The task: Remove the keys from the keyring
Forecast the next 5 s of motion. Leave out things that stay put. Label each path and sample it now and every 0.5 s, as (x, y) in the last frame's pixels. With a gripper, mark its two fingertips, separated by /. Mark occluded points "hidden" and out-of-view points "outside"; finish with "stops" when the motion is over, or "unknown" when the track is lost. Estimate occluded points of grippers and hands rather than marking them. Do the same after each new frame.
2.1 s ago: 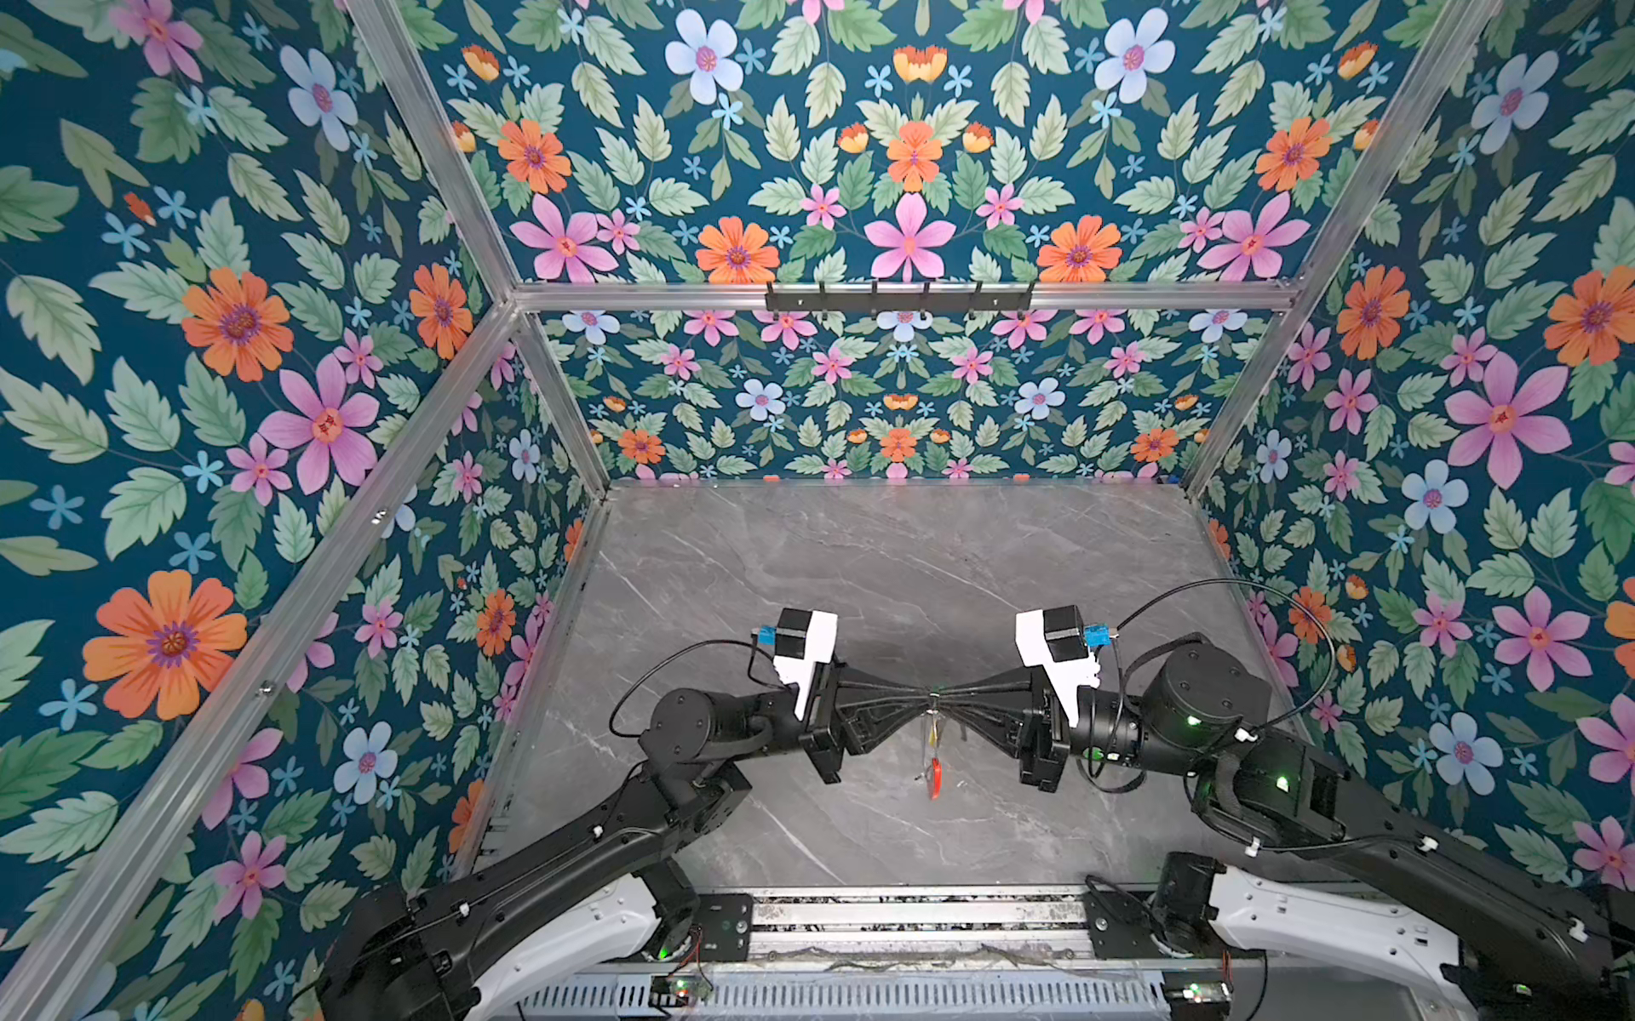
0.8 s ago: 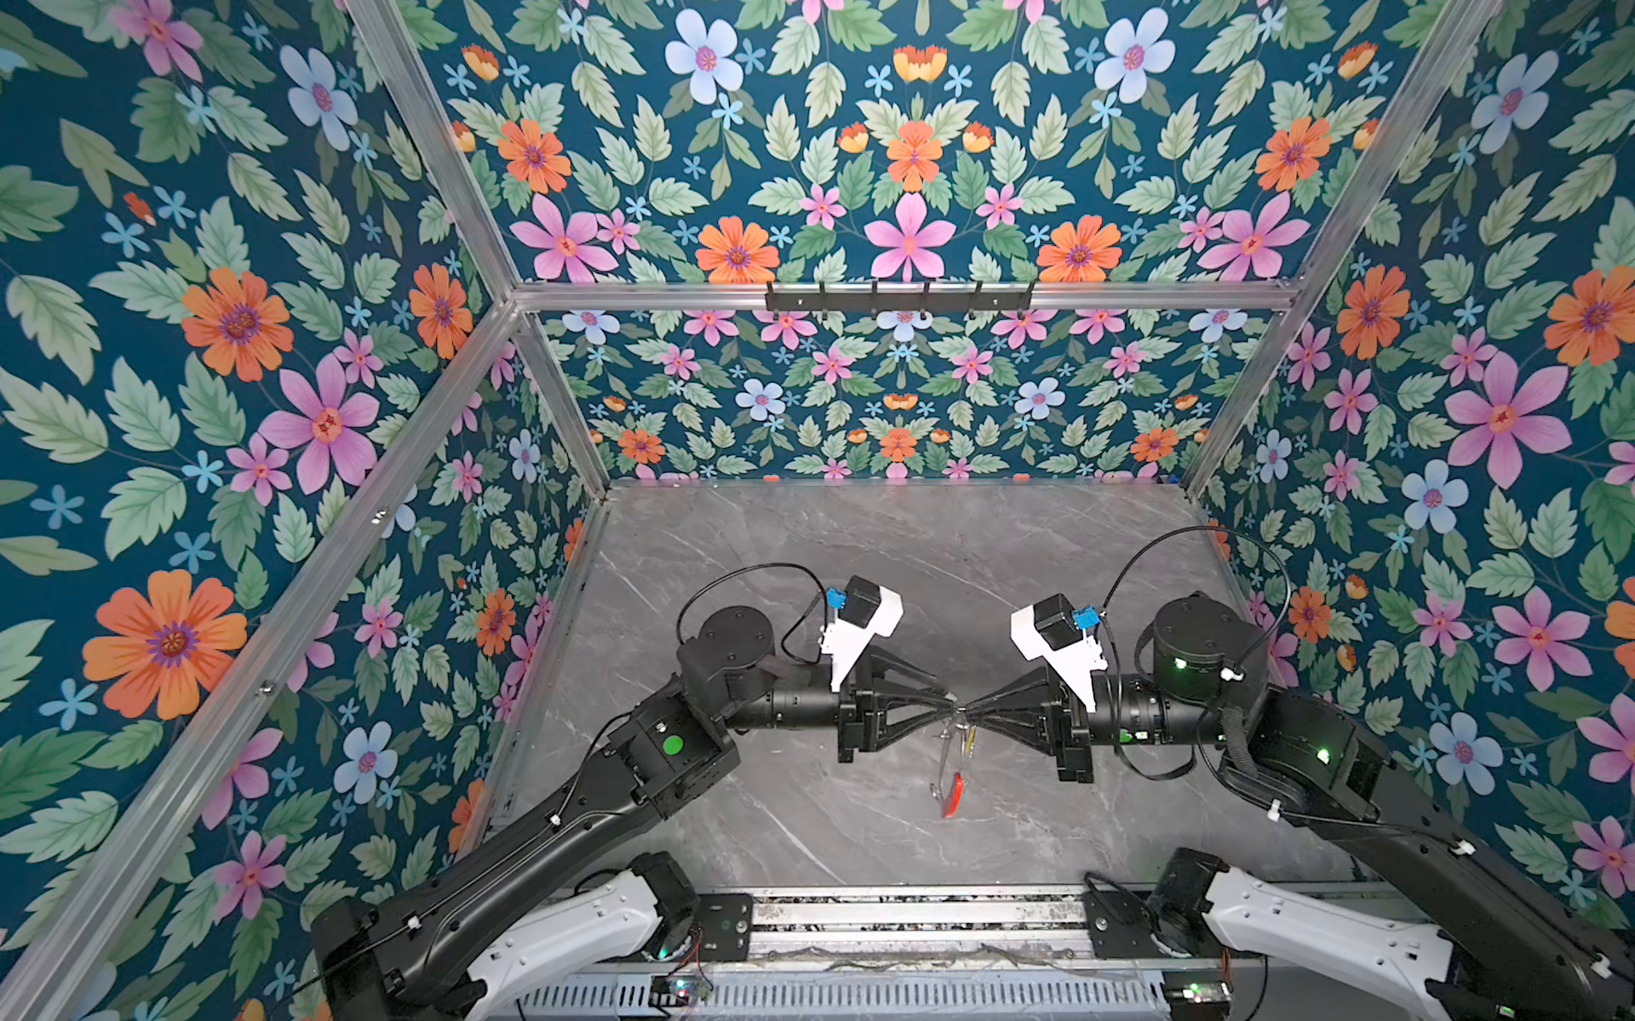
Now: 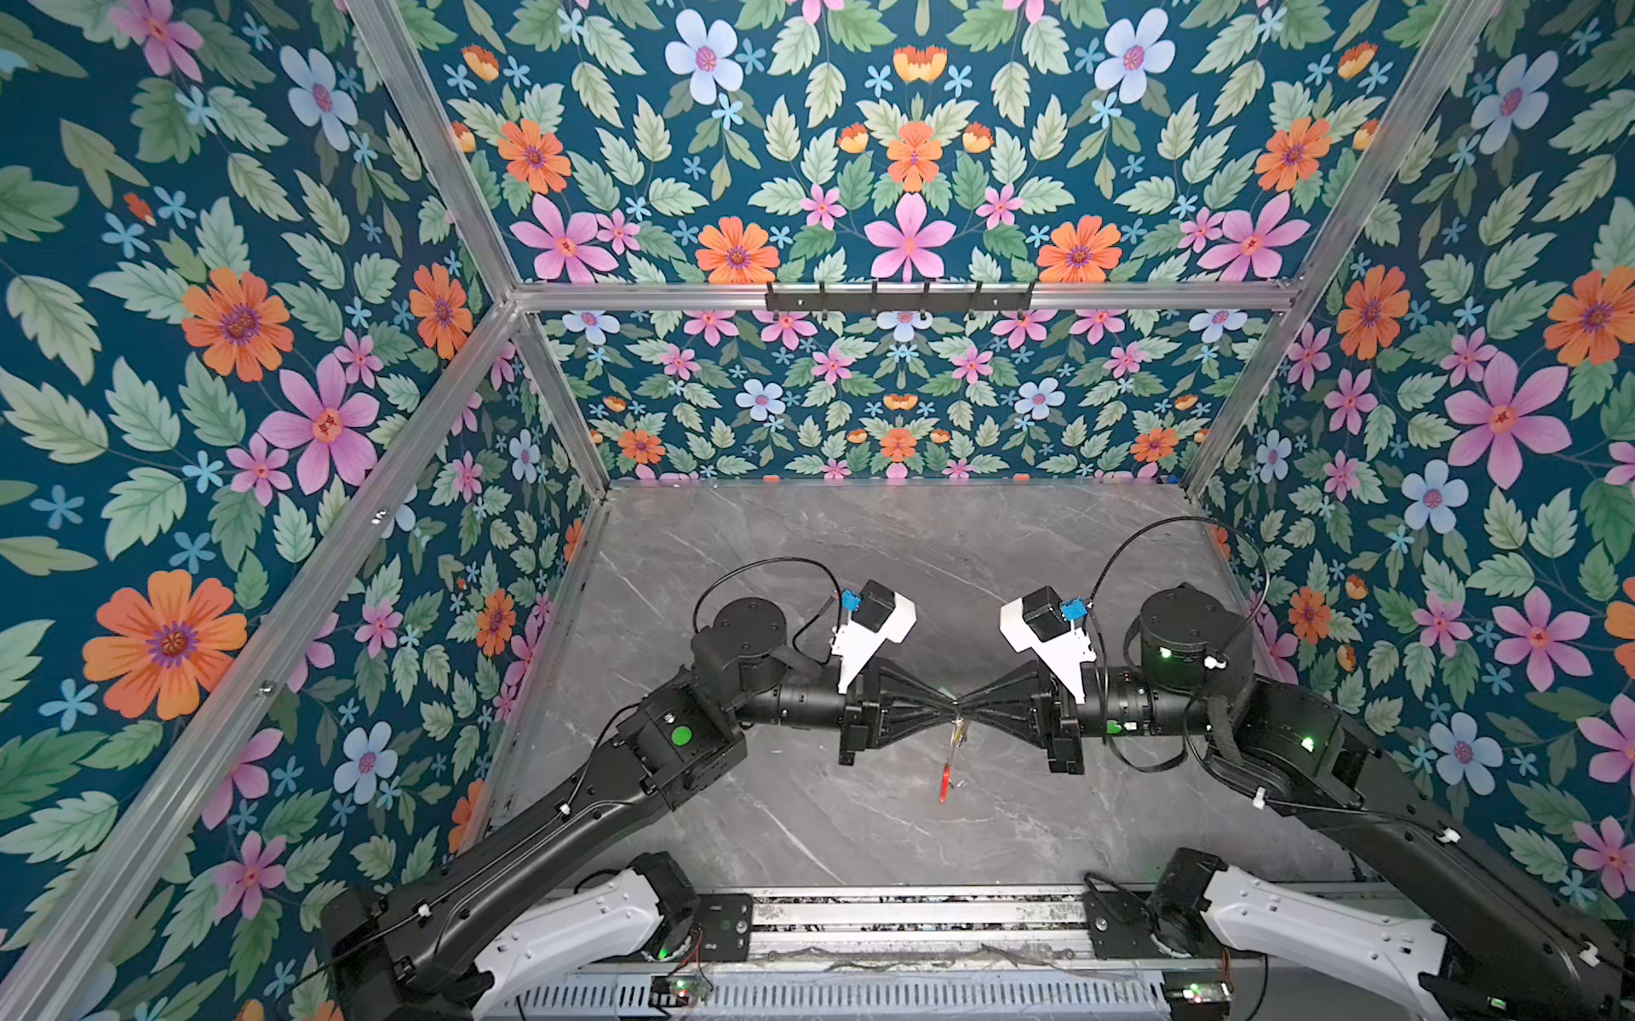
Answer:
metal keyring with red grip: (953, 753) (948, 755) (948, 742) (938, 753) (940, 745) (914, 729) (944, 745) (934, 745) (918, 734) (909, 727) (908, 724)
robot's right gripper: (960, 706)/(960, 705) (962, 707)/(965, 684) (973, 714)/(983, 671) (954, 727)/(959, 683) (952, 723)/(952, 706) (953, 726)/(954, 704) (963, 711)/(965, 688) (957, 707)/(957, 699) (956, 706)/(956, 705) stops

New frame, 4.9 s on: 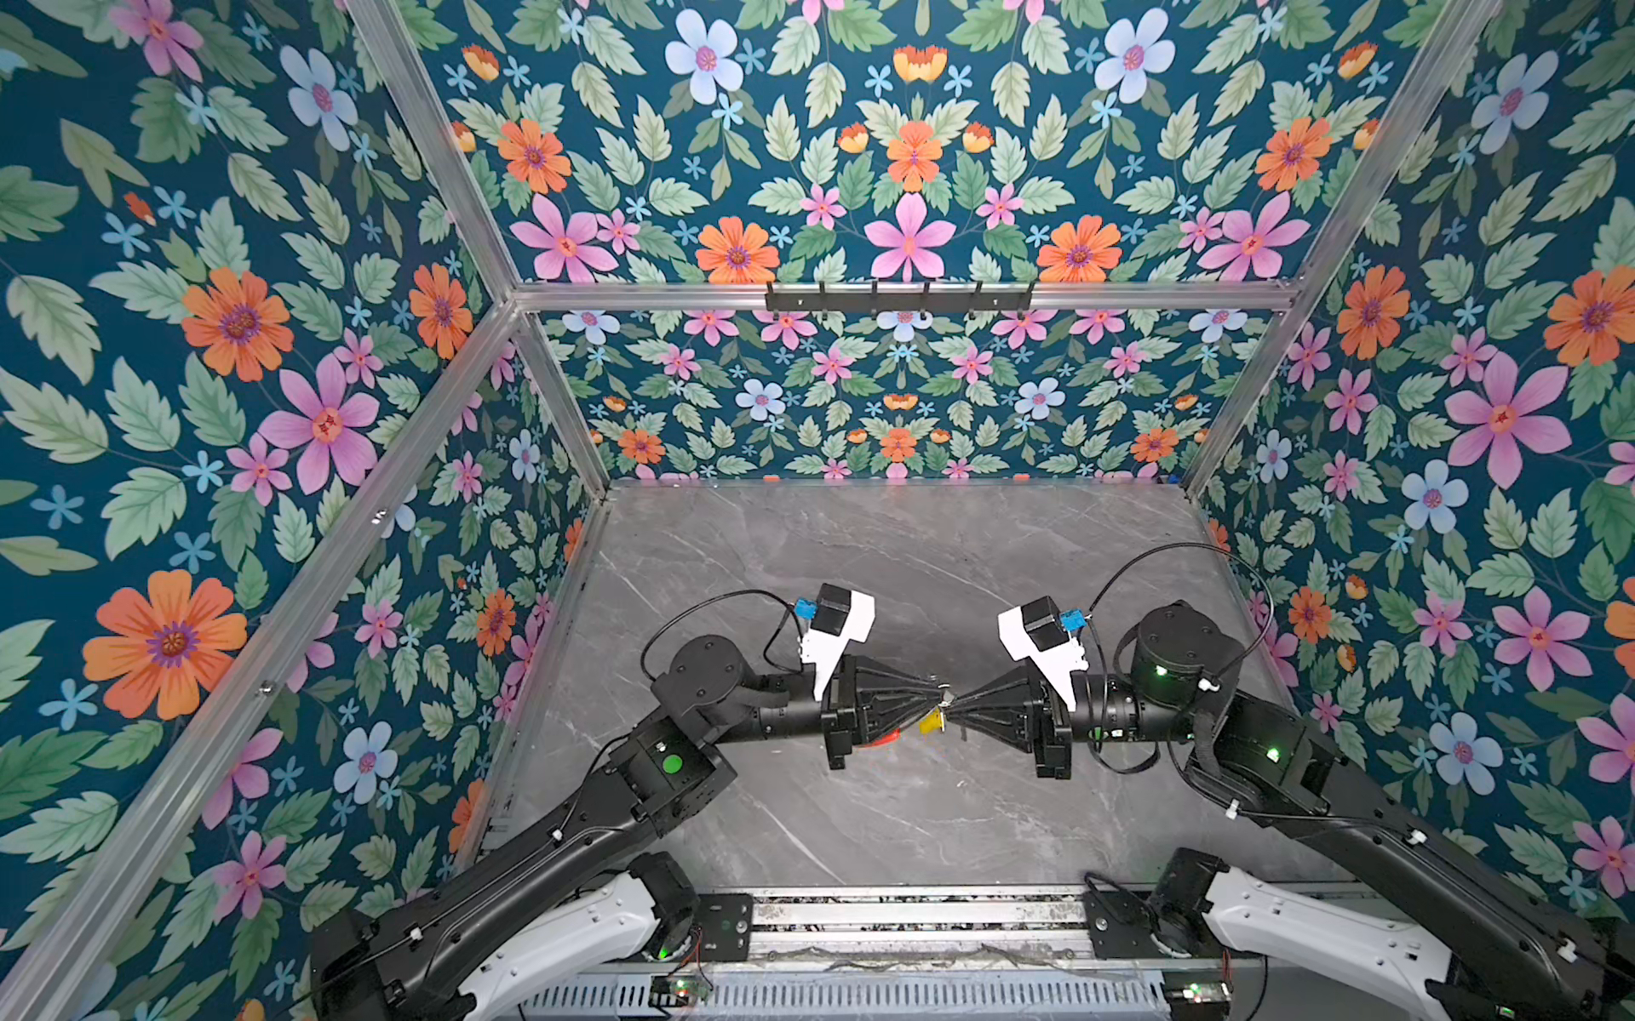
metal keyring with red grip: (902, 717) (923, 743) (918, 742) (922, 740) (915, 739) (921, 744) (936, 752) stops
robot's left gripper: (943, 695)/(943, 695) (933, 699)/(933, 699) (923, 691)/(923, 691) (919, 680)/(919, 680) (922, 677)/(922, 677) (912, 669)/(916, 702) (940, 687)/(946, 705) (946, 705)/(950, 714) stops
robot's right gripper: (945, 712)/(945, 711) (967, 718)/(968, 681) (941, 693)/(940, 666) (932, 698)/(930, 687) (930, 686)/(930, 685) (944, 701)/(944, 699) stops

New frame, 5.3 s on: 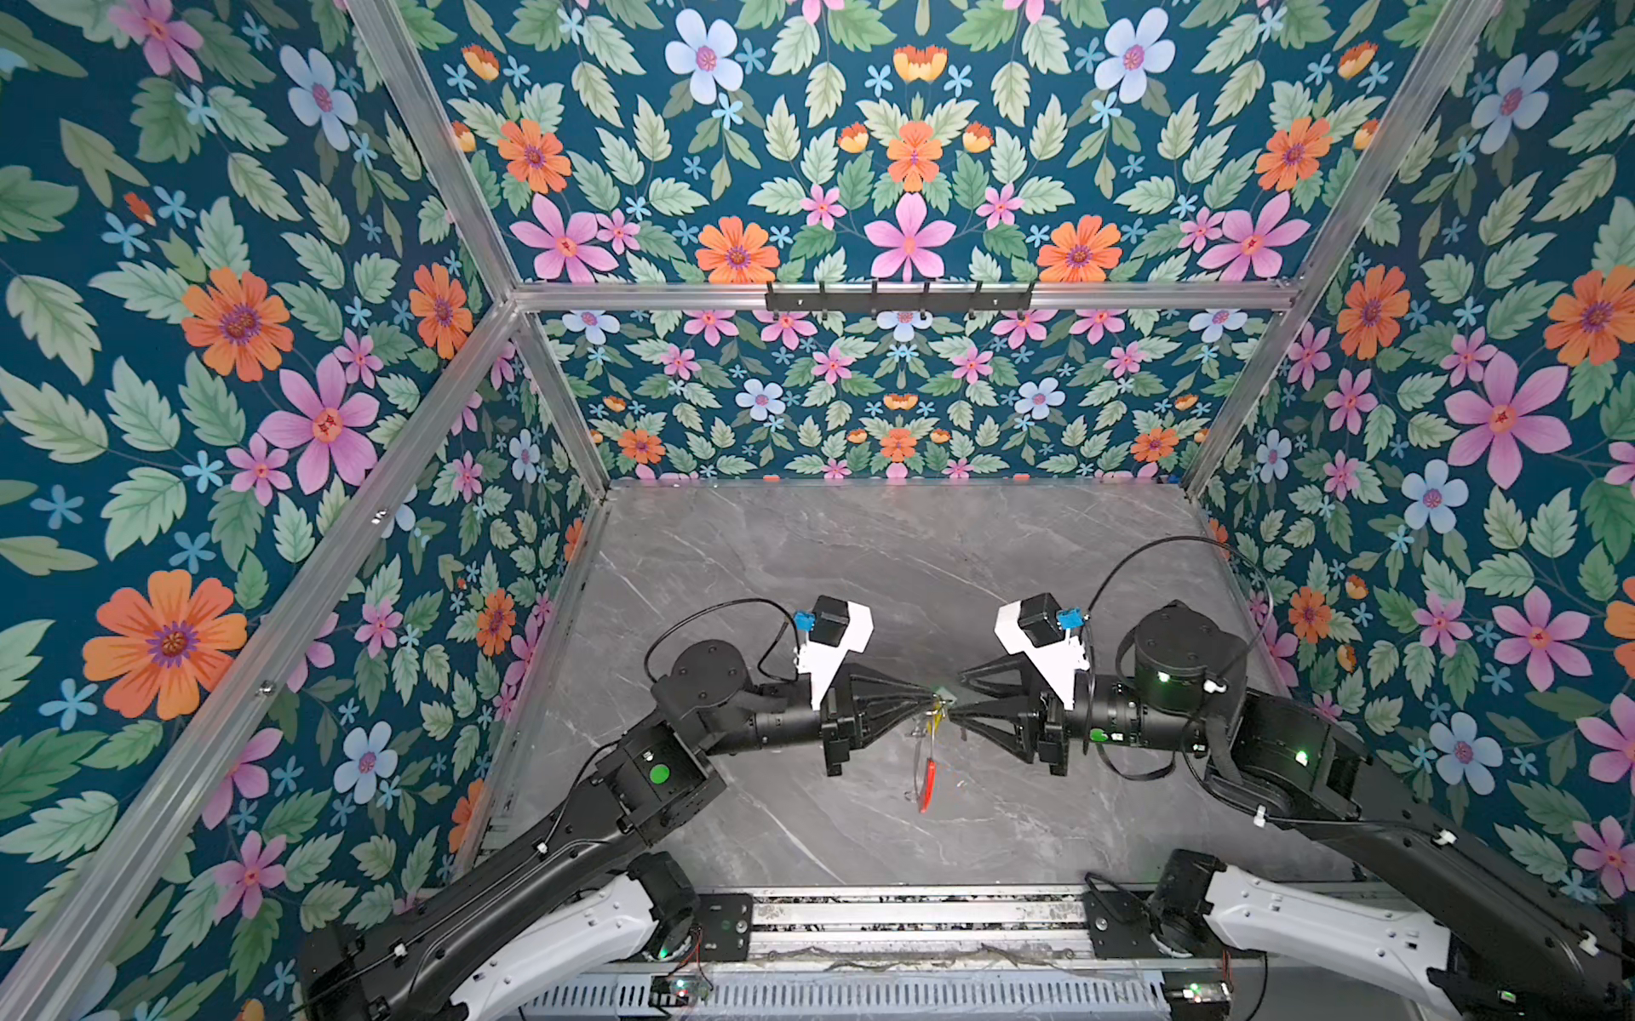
robot's right gripper: (950, 713)/(958, 681) (948, 721)/(953, 683) (952, 723)/(954, 697) (956, 722)/(956, 712) (969, 737)/(970, 700) (961, 733)/(960, 716) (961, 730)/(961, 729) (947, 741)/(947, 739) (977, 748)/(977, 711) (942, 714)/(943, 681) (935, 709)/(934, 703)

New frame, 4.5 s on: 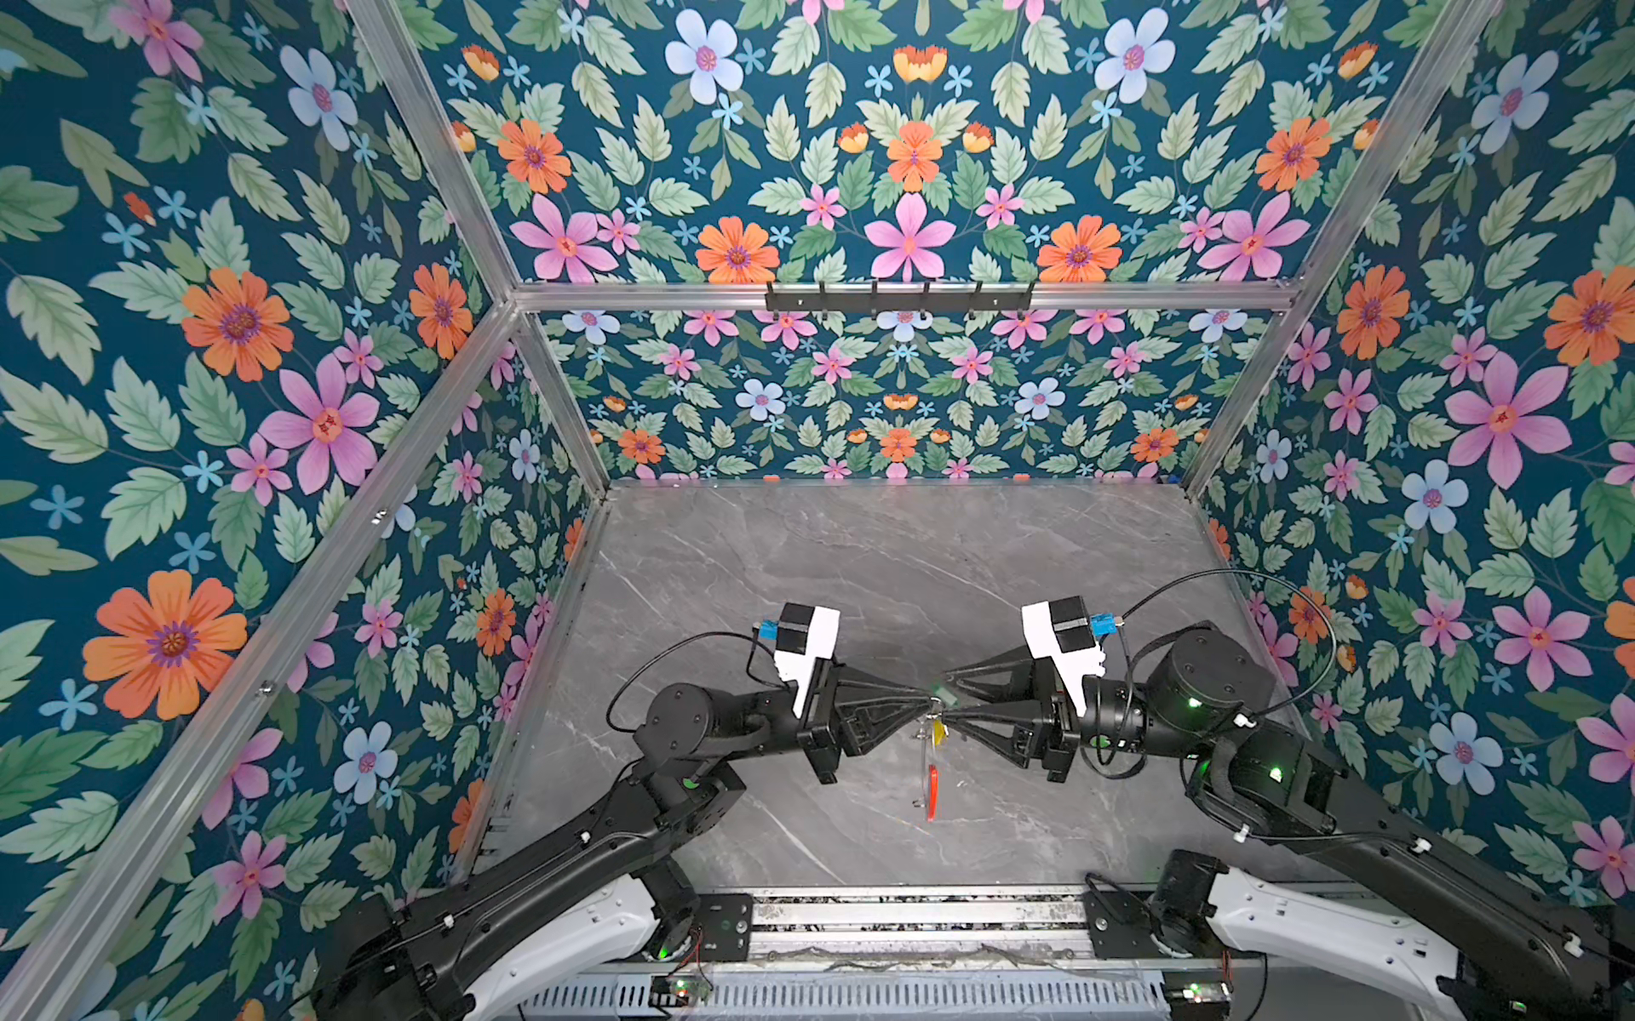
robot's left gripper: (929, 697)/(929, 697) (925, 686)/(925, 686) (924, 681)/(924, 689) (927, 673)/(932, 700) (944, 712)/(948, 727) (951, 720)/(953, 728) (953, 724)/(954, 729) (951, 722)/(951, 722) (928, 702)/(928, 702) stops
robot's right gripper: (942, 714)/(943, 681) (935, 709)/(934, 703) (933, 703)/(933, 702) (953, 730)/(954, 729) (957, 736)/(957, 735) (954, 735)/(954, 734) (954, 731)/(954, 730) (953, 729)/(954, 726) (952, 720)/(959, 683) (927, 740)/(932, 698) (923, 716)/(925, 699)

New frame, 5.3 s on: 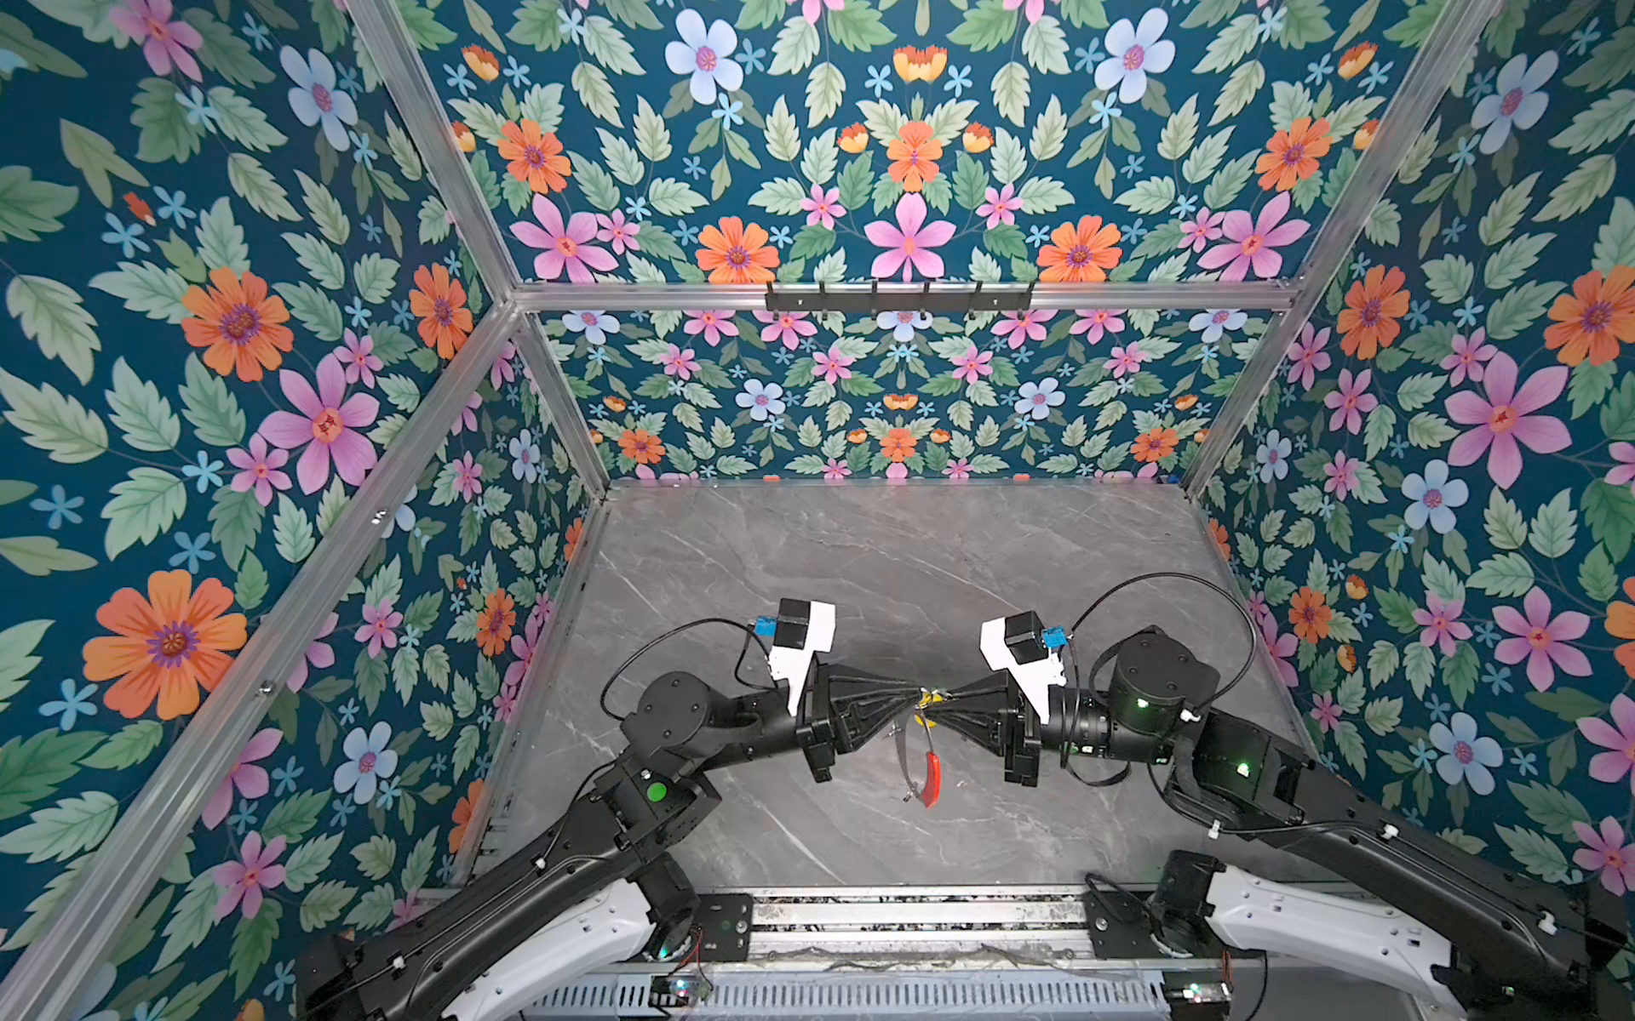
metal keyring with red grip: (917, 750) (912, 743) (921, 741) (922, 752) (916, 762) (920, 764) (929, 773) (941, 783) (942, 786) (938, 786) (936, 767)
yellow-capped key: (930, 707) (925, 715) (923, 717) (926, 727) (923, 730) (924, 733) (934, 745) (946, 757) (948, 761) (948, 761) (940, 742)
robot's left gripper: (920, 691)/(920, 691) (916, 684)/(916, 684) (918, 688)/(918, 688) (921, 700)/(921, 700) (923, 702)/(923, 702) (925, 703)/(925, 703) (922, 679)/(929, 710) (937, 711)/(943, 730) (947, 728)/(950, 740) (952, 735)/(952, 738) (935, 720)/(935, 720)
robot's right gripper: (926, 707)/(926, 705) (922, 717)/(922, 715) (922, 723)/(923, 715) (955, 743)/(959, 693) (929, 723)/(930, 706) (928, 719)/(928, 717) (947, 731)/(947, 730) (956, 746)/(957, 745) (959, 749)/(959, 748) (955, 747)/(955, 746) (957, 741)/(967, 710)

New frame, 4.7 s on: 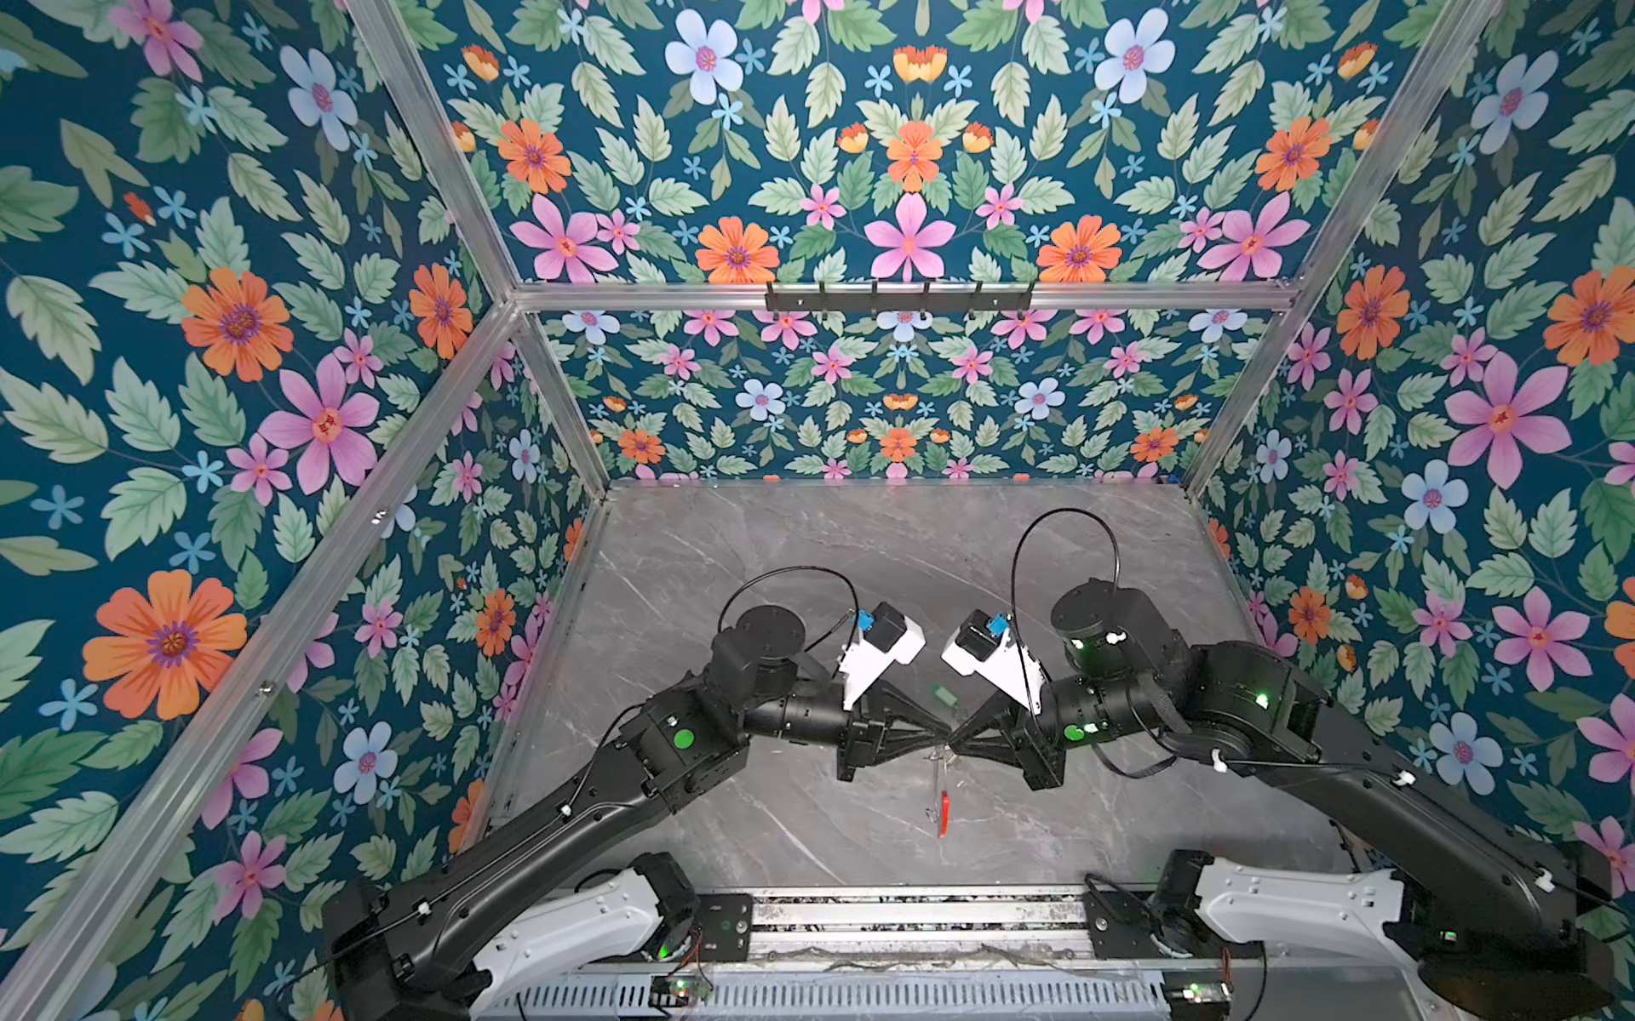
metal keyring with red grip: (943, 786) (932, 755) (915, 739) (913, 736) (922, 728) (916, 734) (903, 740) (889, 739) stops
yellow-capped key: (948, 761) (936, 729) (929, 708) (929, 699) (929, 701) (919, 715) (915, 724) (946, 702) (944, 722) (922, 741) (910, 741)
robot's left gripper: (951, 736)/(951, 737) (926, 703)/(926, 703) (924, 684)/(924, 684) (919, 684)/(919, 684) (913, 678)/(913, 678) (912, 677)/(912, 677) (915, 681)/(915, 681) (886, 690)/(886, 690) (872, 692)/(872, 692) stops
robot's right gripper: (953, 745)/(953, 744) (955, 731)/(964, 698) (919, 723)/(930, 685) (919, 704)/(927, 682) (924, 693)/(925, 692) (912, 711)/(913, 709) (904, 728)/(905, 726) (949, 694)/(950, 692) (937, 714)/(938, 714) (907, 738)/(908, 737) (902, 729)/(922, 722)

